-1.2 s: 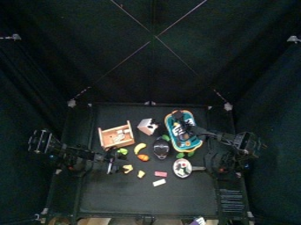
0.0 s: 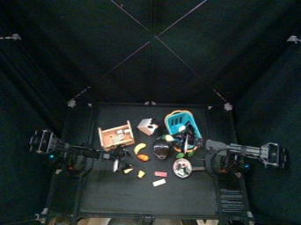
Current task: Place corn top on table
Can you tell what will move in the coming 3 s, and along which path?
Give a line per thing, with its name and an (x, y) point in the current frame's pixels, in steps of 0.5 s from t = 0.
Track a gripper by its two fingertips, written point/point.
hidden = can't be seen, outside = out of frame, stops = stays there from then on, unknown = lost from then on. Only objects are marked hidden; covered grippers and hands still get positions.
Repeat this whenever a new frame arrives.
yellow toy corn top: (169, 138) (161, 167) (159, 168) (158, 167) stops
robot's right gripper: (169, 143)/(171, 136) (161, 171)/(162, 164) (158, 171)/(161, 166) (156, 169)/(161, 165) (155, 170)/(161, 164) (156, 170)/(162, 164) (157, 173)/(163, 167)

